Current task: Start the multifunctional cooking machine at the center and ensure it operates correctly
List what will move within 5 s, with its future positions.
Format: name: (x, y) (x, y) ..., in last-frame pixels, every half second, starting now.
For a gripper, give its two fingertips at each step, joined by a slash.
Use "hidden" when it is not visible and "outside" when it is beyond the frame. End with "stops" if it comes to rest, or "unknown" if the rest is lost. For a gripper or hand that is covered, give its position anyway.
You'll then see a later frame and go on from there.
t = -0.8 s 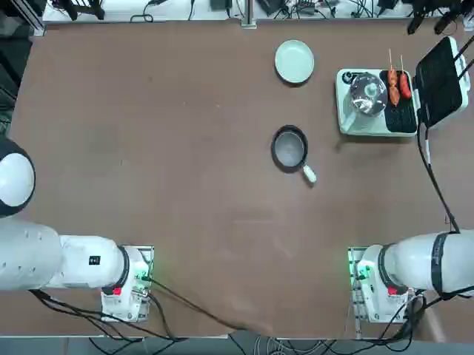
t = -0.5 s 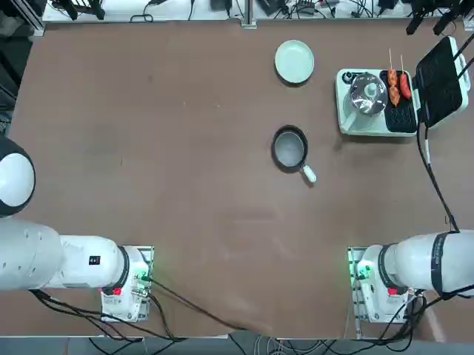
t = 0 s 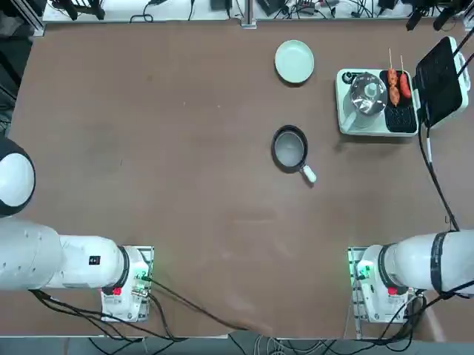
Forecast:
right gripper: (409, 29)/(436, 29) (389, 42)/(413, 42) (364, 53)/(386, 53) (347, 61)/(366, 64) (345, 67)/(362, 70) (344, 71)/(360, 73) (344, 73)/(359, 75) (344, 74)/(358, 76) (344, 75)/(357, 77) (344, 75)/(356, 77) (344, 75)/(353, 77)

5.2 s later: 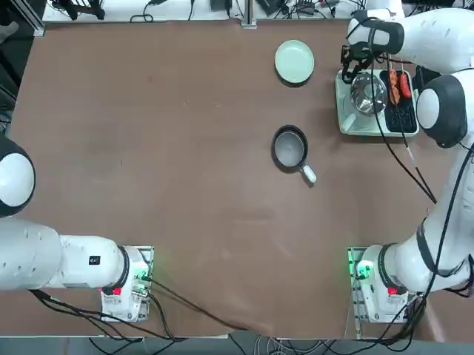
right gripper: (344, 75)/(351, 78) (344, 75)/(351, 78) (344, 75)/(351, 78) (345, 75)/(350, 78) (345, 75)/(349, 78) (345, 75)/(348, 78) (337, 69)/(349, 64) outside outside outside outside

